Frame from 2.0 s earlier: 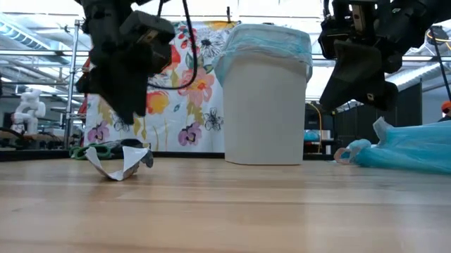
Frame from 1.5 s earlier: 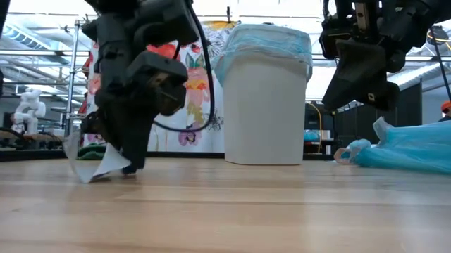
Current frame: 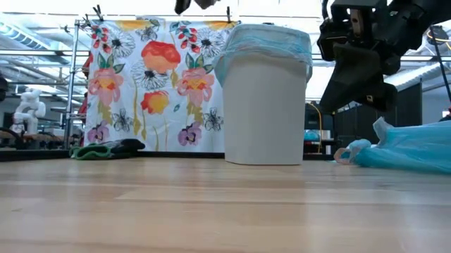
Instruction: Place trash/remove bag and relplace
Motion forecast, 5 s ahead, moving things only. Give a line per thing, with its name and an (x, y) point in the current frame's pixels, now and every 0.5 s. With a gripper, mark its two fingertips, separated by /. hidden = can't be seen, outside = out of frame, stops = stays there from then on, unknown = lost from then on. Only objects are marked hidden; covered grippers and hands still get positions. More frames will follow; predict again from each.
white trash bin: (264, 95) (264, 95) (264, 95) (265, 95) (267, 95) (267, 95) (261, 94) (249, 93) (240, 92) (231, 92) (230, 91)
filled blue trash bag: (264, 53) (264, 53) (264, 53) (264, 53) (265, 53) (266, 53) (260, 53) (248, 51) (240, 49) (231, 48) (230, 48)
robot's left gripper: outside (256, 26)/(257, 23) (251, 30)/(254, 23) (219, 59)/(221, 54) (194, 89)/(194, 89) (174, 108)/(175, 108) (166, 118)/(166, 117) (159, 116)/(159, 116) (159, 115)/(159, 115) (166, 105)/(166, 105) (174, 78)/(174, 78)
robot's right gripper: (321, 107)/(324, 112) (310, 111)/(314, 115) (311, 120)/(314, 124) (336, 121)/(340, 123) (343, 109)/(346, 111) (340, 114)/(340, 114) (314, 128)/(314, 128) (288, 131)/(288, 131) (306, 121)/(306, 121) (298, 81)/(300, 84) (297, 79)/(301, 85)

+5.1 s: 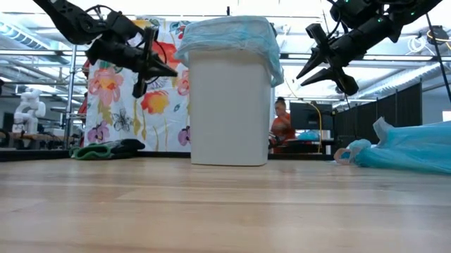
robot's left gripper: (176, 74)/(176, 74) (178, 61)/(178, 61) (181, 56)/(181, 56) (183, 62)/(183, 62) (183, 66)/(184, 59) (183, 64)/(184, 56) (185, 66)/(186, 59) (187, 66)/(187, 66) (182, 58)/(182, 58) (182, 58)/(183, 55) (183, 55)/(183, 52)

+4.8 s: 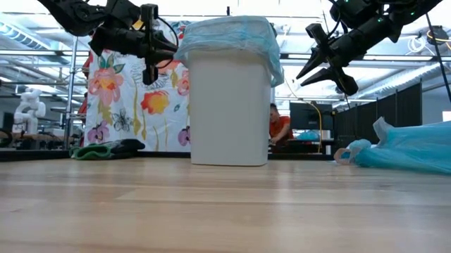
robot's left gripper: (183, 54)/(183, 51) (183, 57)/(183, 54) (184, 62)/(184, 54) (184, 64)/(185, 54) (188, 73)/(189, 62) (188, 67)/(188, 67) (184, 62)/(184, 62) stops
robot's right gripper: (297, 80)/(300, 85) (297, 80)/(300, 85) (297, 80)/(300, 85) (297, 80)/(301, 85) (297, 80)/(301, 85) (297, 80)/(301, 85) (295, 79)/(299, 84) (295, 79)/(299, 84) (286, 78)/(289, 84) (277, 74)/(280, 80) (274, 78)/(279, 87)

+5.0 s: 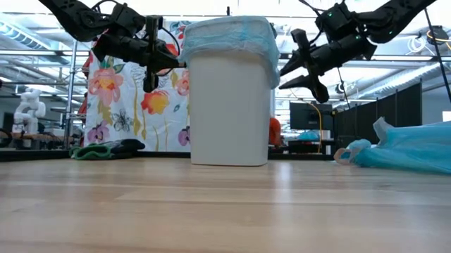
white trash bin: (230, 91) (228, 91) (227, 91) (227, 80) (229, 67) (223, 78) (221, 79) (215, 79) stops
filled blue trash bag: (230, 48) (228, 48) (228, 47) (230, 34) (232, 17) (225, 22) (224, 18) (219, 15) (223, 8) (228, 4) hidden
robot's left gripper: (184, 64)/(184, 64) (184, 64)/(184, 64) (184, 59)/(184, 59) (185, 26)/(185, 26) (188, 2)/(188, 2) (190, 15)/(190, 15) (190, 11)/(190, 11) (196, 21)/(196, 21) (202, 10)/(202, 10) (202, 4)/(202, 4) outside
robot's right gripper: (274, 78)/(279, 87) (270, 95)/(275, 102) (273, 80)/(273, 80) (284, 53)/(284, 53) (280, 23)/(280, 23) (269, 29)/(269, 29) (260, 19)/(260, 19) (254, 14)/(254, 14) (253, 8)/(253, 8) outside outside

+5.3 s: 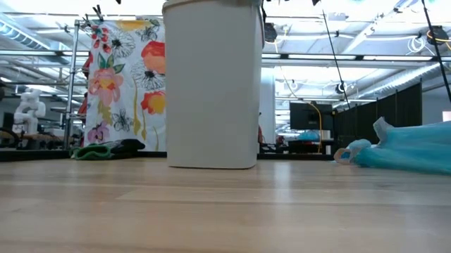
robot's right gripper: outside outside outside/(211, 4) (208, 2)/(208, 2) (208, 2)/(208, 2) outside outside outside outside outside outside

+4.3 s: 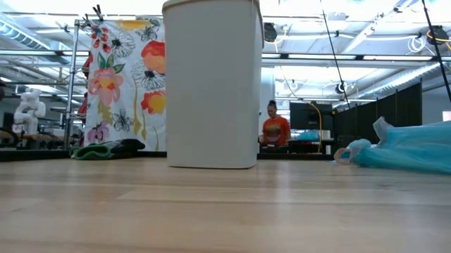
filled blue trash bag: hidden hidden hidden hidden hidden hidden hidden hidden (269, 5) (317, 20) (366, 36)

